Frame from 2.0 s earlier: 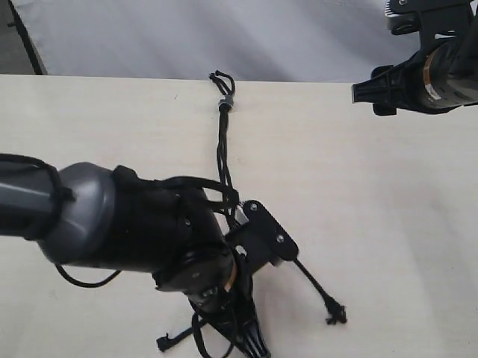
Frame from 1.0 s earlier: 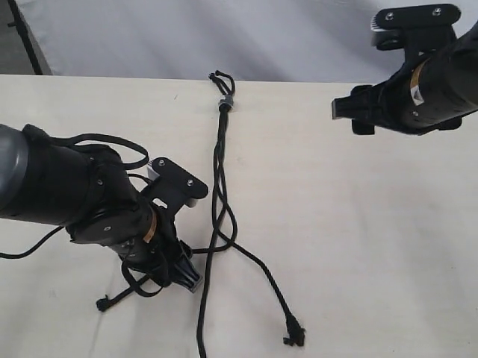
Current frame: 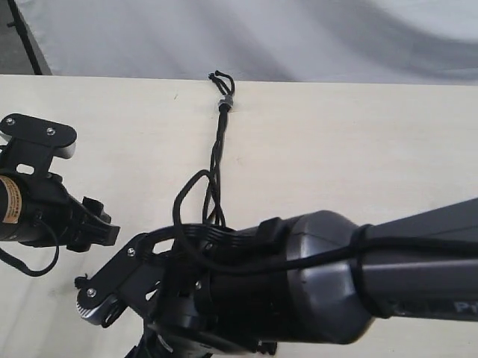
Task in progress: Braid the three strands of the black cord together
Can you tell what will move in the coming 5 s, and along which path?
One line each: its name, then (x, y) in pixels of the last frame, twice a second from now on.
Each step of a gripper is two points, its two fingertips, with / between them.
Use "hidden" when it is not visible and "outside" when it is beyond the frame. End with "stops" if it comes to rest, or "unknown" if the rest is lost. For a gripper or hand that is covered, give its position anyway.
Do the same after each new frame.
robot's left gripper: (67, 211)/(109, 226) (67, 211)/(109, 226) (67, 211)/(110, 225) (68, 210)/(110, 225) (68, 210)/(110, 225) (68, 210)/(110, 225) (71, 207)/(113, 222) (71, 207)/(114, 222) (175, 263)/(214, 291) (215, 316)/(249, 349) (207, 323)/(208, 324)
robot's right gripper: outside/(196, 319) (201, 339)/(202, 338) (262, 236)/(263, 235) (270, 284)/(270, 282) (203, 332)/(203, 331) (263, 285)/(264, 283) (275, 290)/(275, 289) (258, 300)/(285, 262) (336, 80)/(389, 66) (343, 77)/(396, 65) (343, 77)/(396, 65)

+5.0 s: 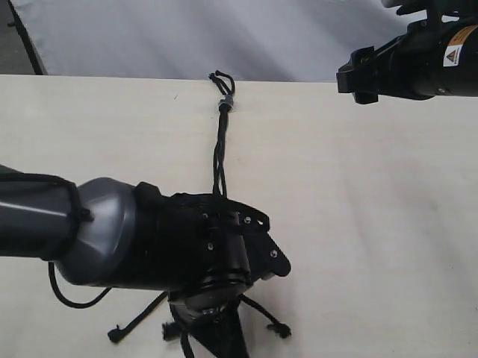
black three-strand cord: (212, 221) (211, 212) (211, 208) (211, 211) (212, 208) (226, 216) (236, 222) (230, 224) (232, 224) (236, 222) (238, 221)
robot's left gripper: (207, 323)/(208, 324) (182, 271)/(182, 273) (180, 252)/(181, 254) (183, 285)/(183, 287) (172, 248)/(172, 249) (191, 274)/(191, 276) (243, 330)/(243, 332) (230, 345)/(231, 347) (228, 322)/outside (262, 292)/(281, 345) (233, 211)/(236, 214)
robot's right gripper: (343, 77)/(396, 65) (343, 77)/(396, 65) (343, 77)/(396, 65) (343, 77)/(396, 65) (343, 77)/(396, 65) (343, 77)/(396, 65) (343, 77)/(396, 65) (343, 77)/(396, 65) (343, 77)/(396, 65) (343, 77)/(396, 65) (360, 74)/(417, 60)

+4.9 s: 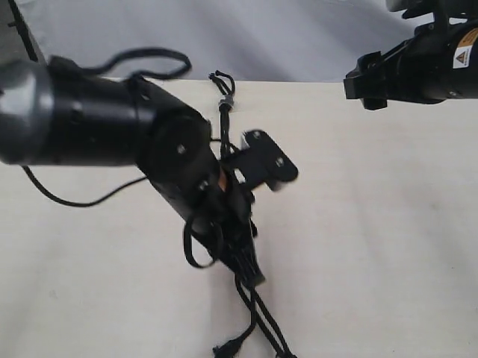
robot's left gripper: (241, 238)/(251, 256) (190, 143)/(190, 144) (183, 130)/(183, 130) (183, 130)/(183, 130) (183, 130)/(183, 130) (183, 130)/(183, 131) (183, 130)/(183, 131) (183, 130)/(183, 131) (12, 94)/(12, 94) outside outside
robot's right gripper: (352, 82)/(407, 68) (388, 59)/(421, 53) (387, 110)/(387, 110) (447, 212)/(448, 212) (467, 232)/(468, 232) outside outside stops

